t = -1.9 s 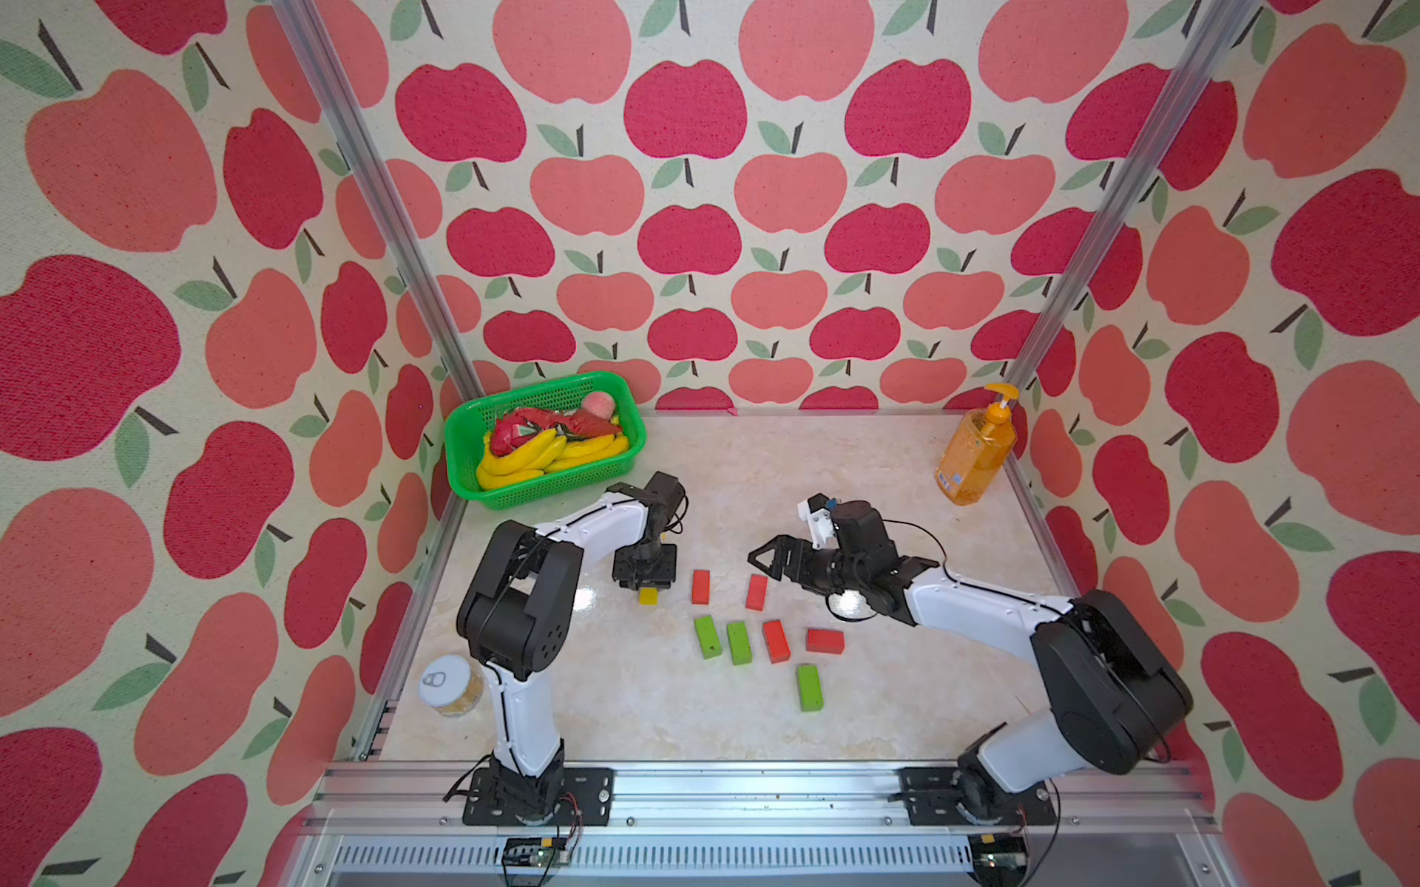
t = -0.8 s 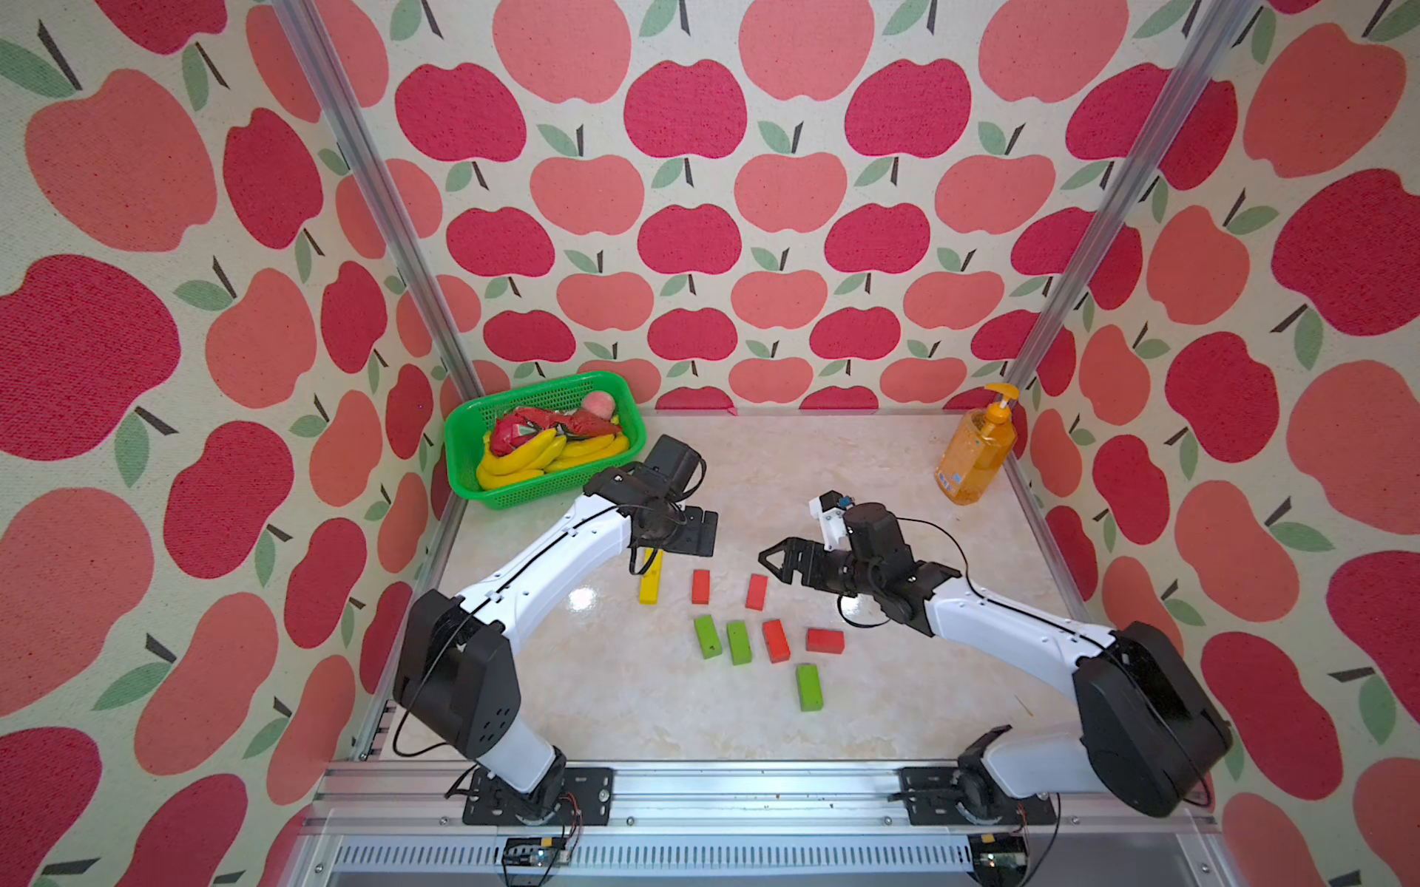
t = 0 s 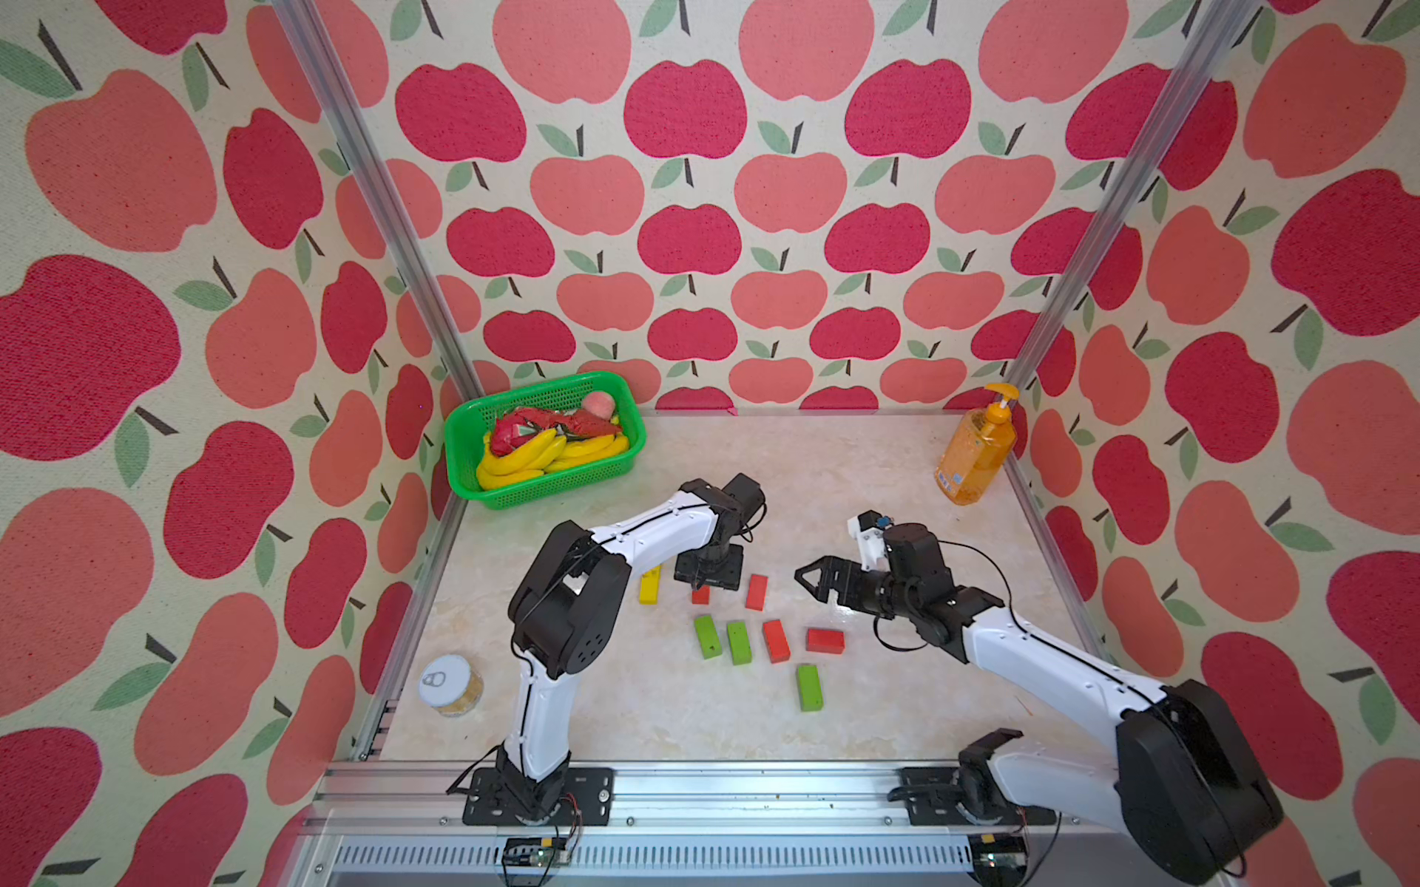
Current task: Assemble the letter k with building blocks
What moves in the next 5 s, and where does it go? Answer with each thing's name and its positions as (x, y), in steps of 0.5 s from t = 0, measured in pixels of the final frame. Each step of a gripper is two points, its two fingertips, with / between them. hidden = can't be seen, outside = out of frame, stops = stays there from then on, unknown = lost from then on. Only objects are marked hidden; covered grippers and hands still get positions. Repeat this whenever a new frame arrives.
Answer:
red block: (701, 585) (701, 585) (701, 585) (702, 584) (706, 559) (699, 546) (695, 537) stops
robot's left gripper: (692, 580)/(725, 586) (687, 579)/(719, 583) (691, 583)/(716, 585) (695, 585)/(711, 587) (700, 554)/(714, 560) (696, 524)/(708, 532) (695, 530)/(705, 540) (694, 529)/(703, 540) (691, 531)/(700, 542) (689, 534)/(698, 545) (682, 535)/(697, 554)

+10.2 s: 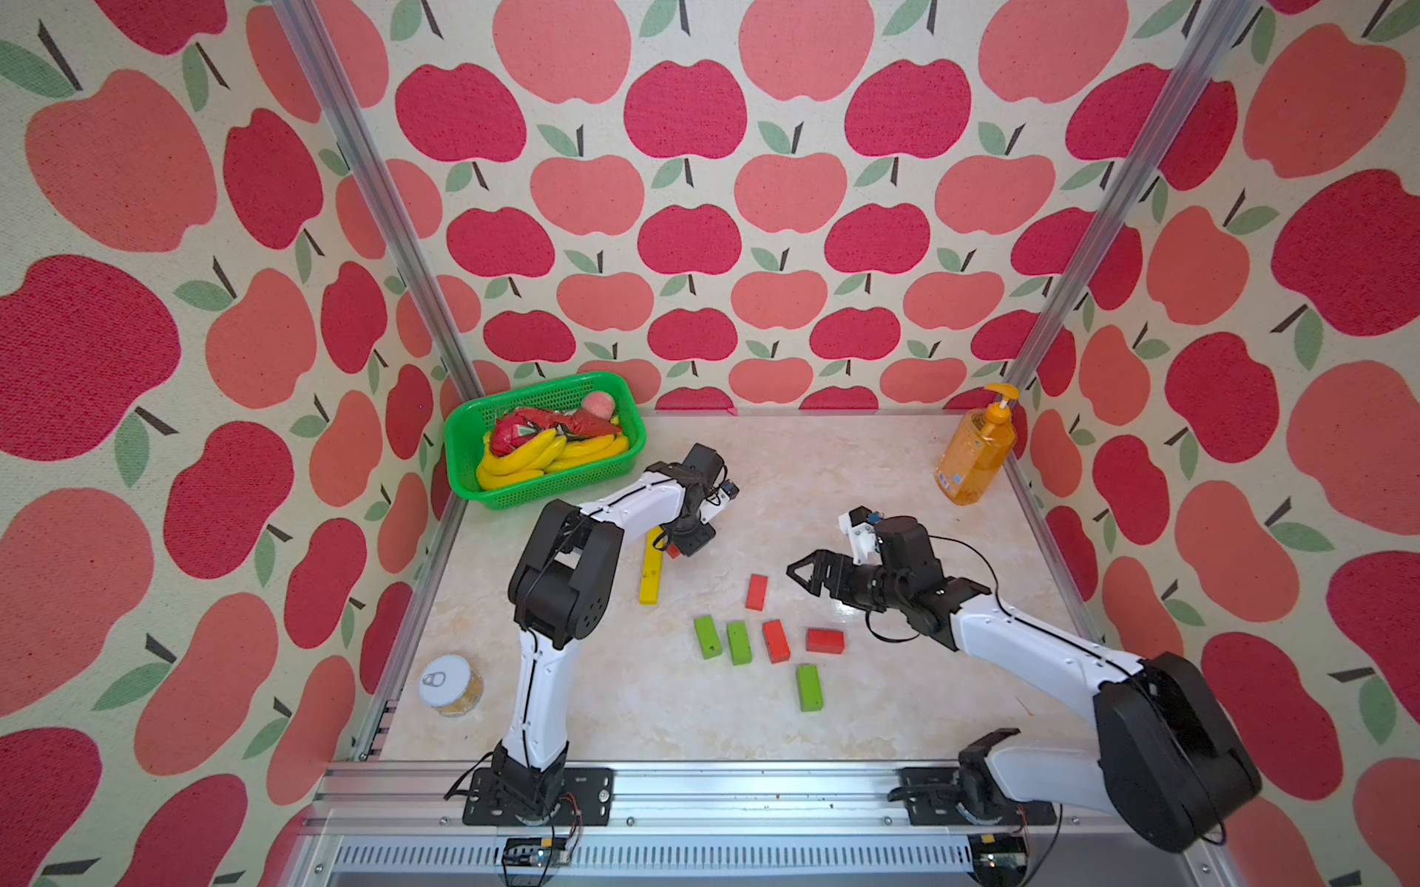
robot's left gripper: (681, 533)/(692, 546) (679, 530)/(693, 547) (681, 530)/(696, 549) (687, 530)/(704, 548) (690, 563)/(699, 566) (681, 577)/(693, 577) (679, 569)/(692, 568) (683, 562)/(697, 561) (678, 559)/(692, 558) (692, 565)/(706, 564) (707, 542)/(720, 542)

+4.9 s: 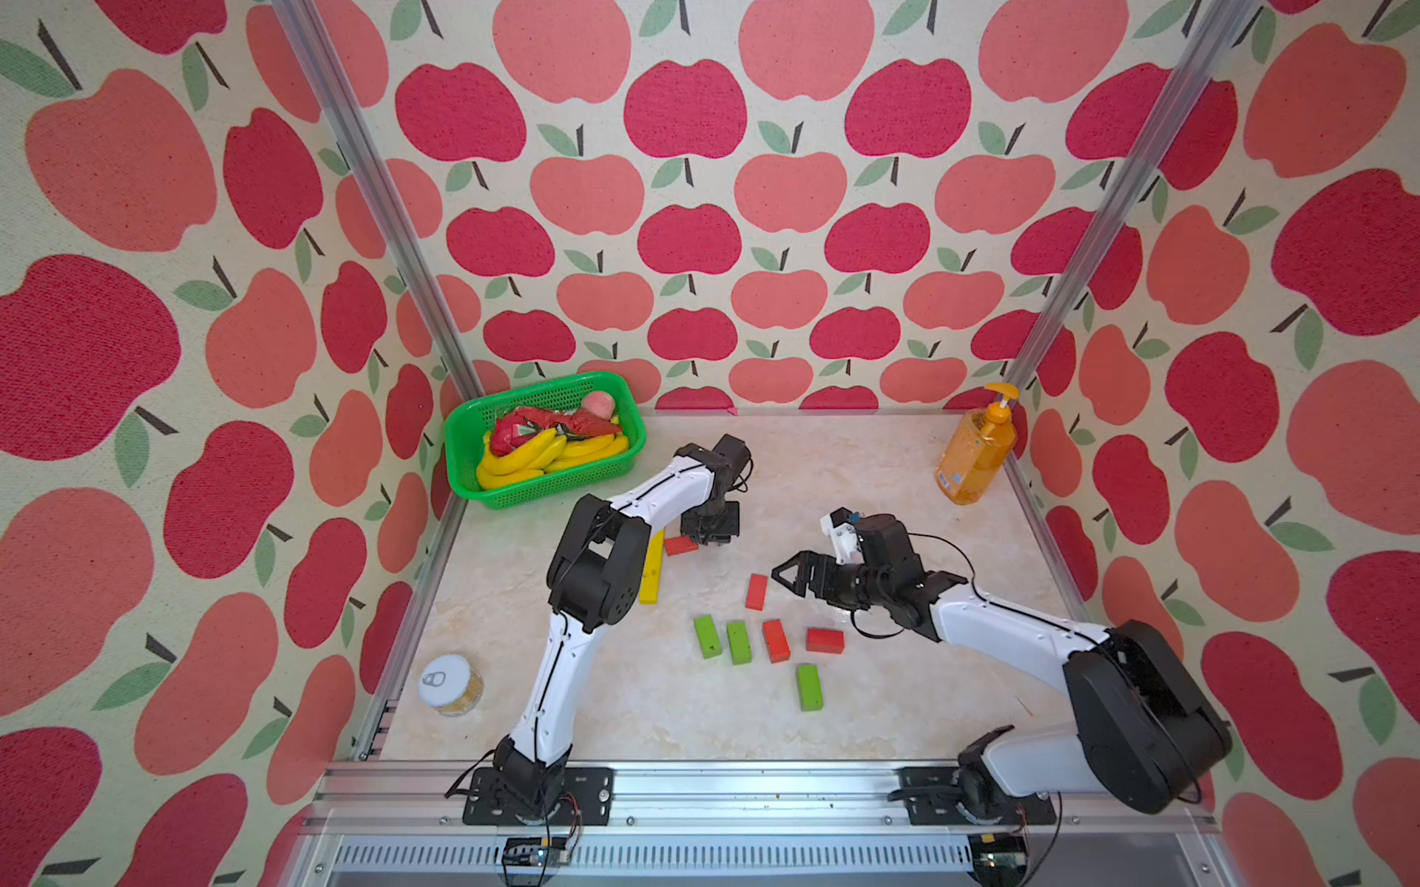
red block: (757, 592) (757, 592) (757, 592) (757, 592) (757, 592) (752, 594) (723, 594) (703, 583) (695, 585) stops
robot's left gripper: (708, 543)/(721, 543) (702, 541)/(715, 541) (700, 539)/(716, 540) (724, 548)/(756, 554) (733, 589)/(763, 596) (742, 597)/(764, 601) (715, 600)/(730, 599) (695, 590)/(708, 582) (688, 596)/(702, 584) (686, 579)/(733, 556) (611, 571)/(652, 547)
robot's right gripper: (774, 572)/(808, 583) (774, 572)/(808, 583) (774, 572)/(808, 583) (775, 571)/(809, 582) (782, 573)/(816, 584) (817, 569)/(850, 583) (815, 576)/(848, 589) (813, 579)/(846, 593) (812, 577)/(844, 590) (798, 577)/(835, 586) (701, 585)/(743, 566)

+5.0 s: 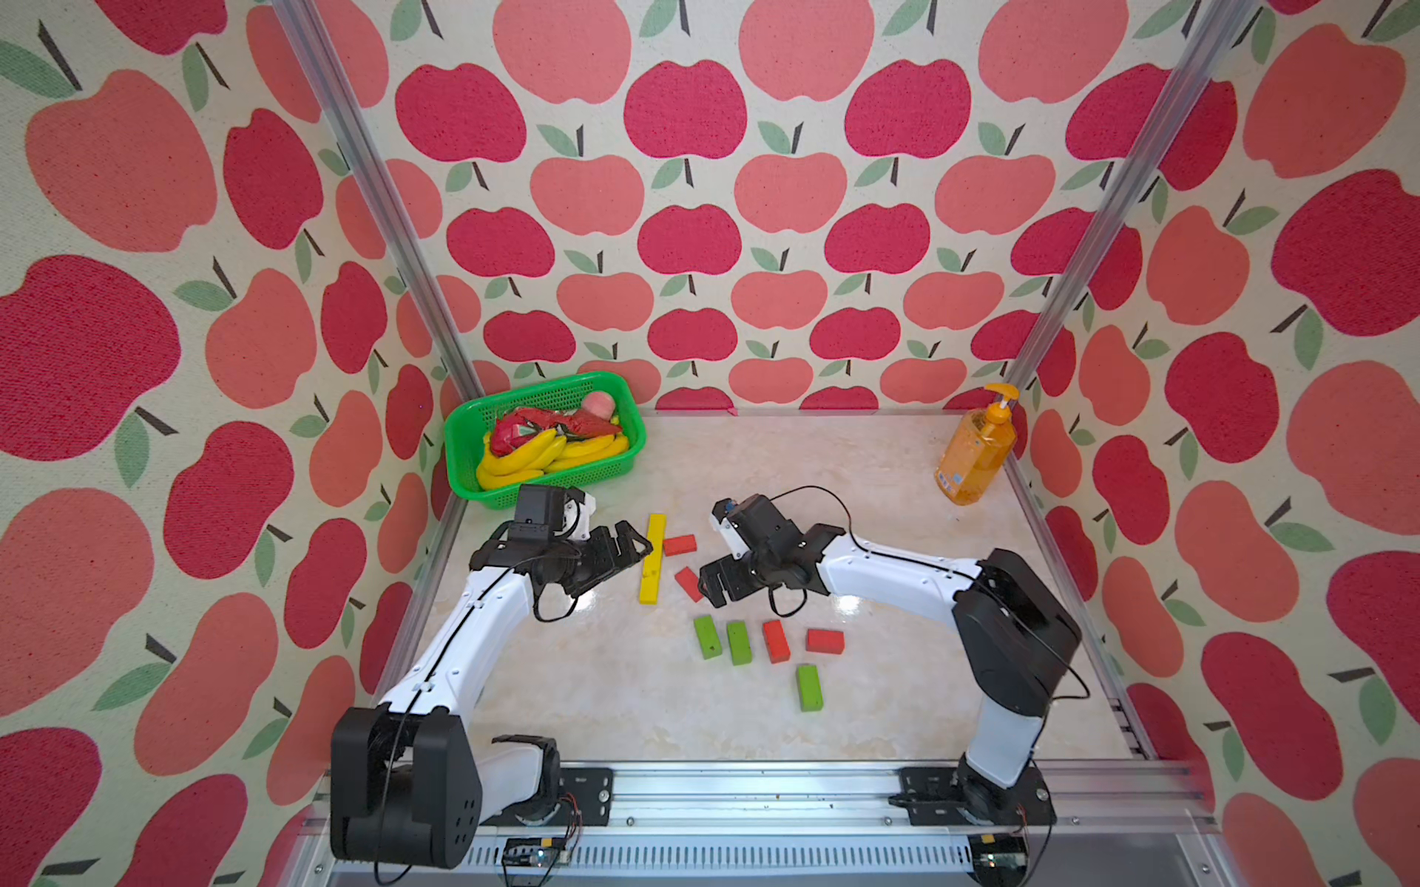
robot's left gripper: (611, 571)/(652, 547) (605, 579)/(633, 549) (603, 579)/(631, 549) (600, 581)/(629, 550) (600, 584)/(629, 552) (602, 591)/(630, 558) stops
robot's right gripper: (701, 585)/(743, 566) (689, 591)/(714, 572) (684, 596)/(706, 577) (687, 596)/(697, 584) (699, 584)/(708, 571) (692, 585)/(701, 571) (689, 583)/(697, 570) (686, 581)/(694, 567) (683, 580)/(692, 566) (678, 585)/(692, 562) (672, 593)/(695, 553)

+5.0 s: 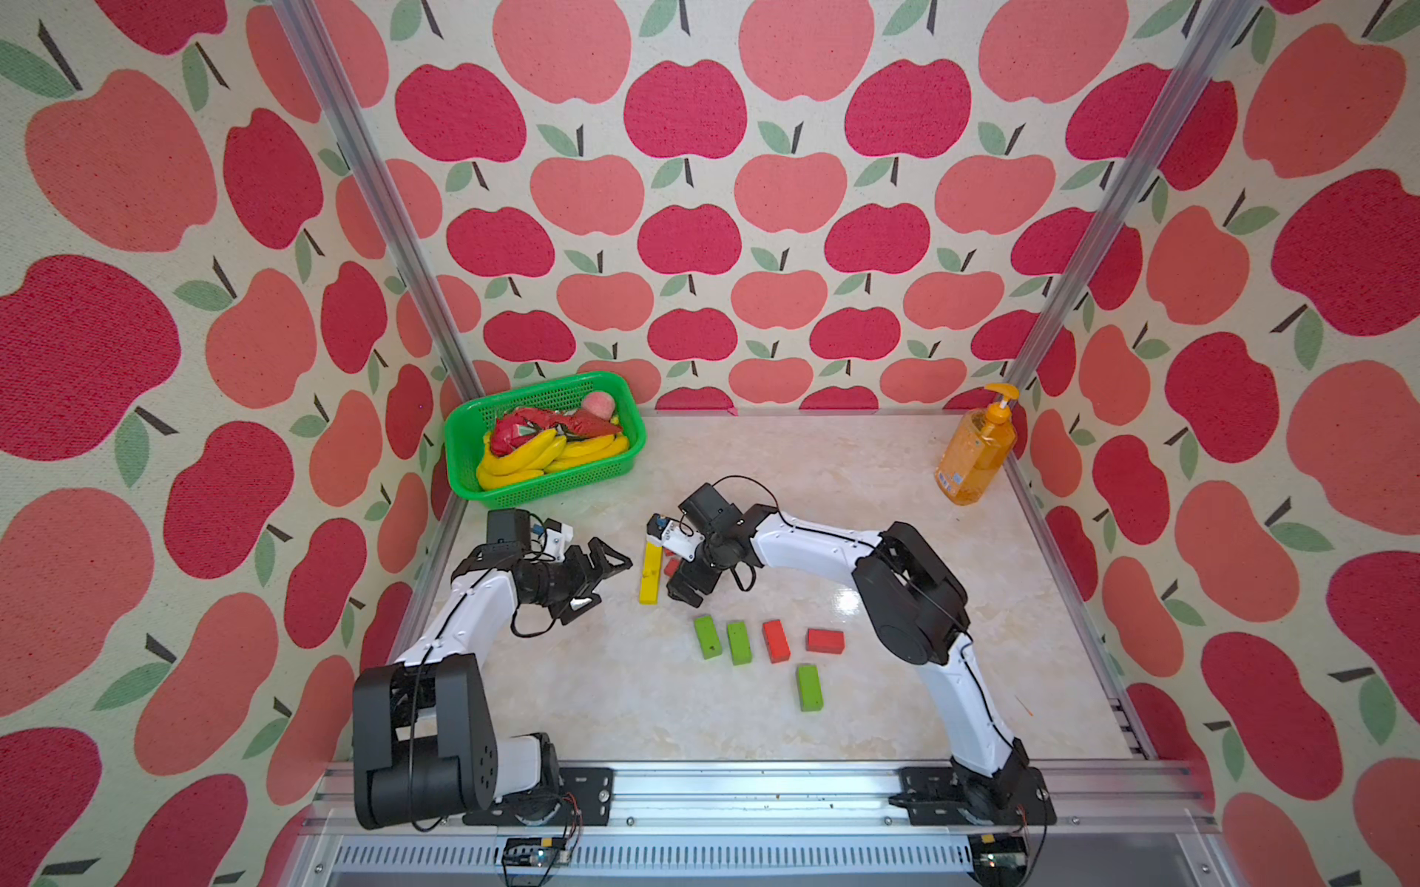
robot's right gripper: (672, 593)/(695, 553) (678, 588)/(697, 555) (685, 585)/(697, 563) (687, 582)/(696, 566) (686, 580)/(694, 567) (686, 580)/(693, 567) (684, 580)/(692, 567) (683, 580)/(691, 566) (680, 584)/(693, 561) (691, 591)/(706, 568) (700, 579)/(711, 571)

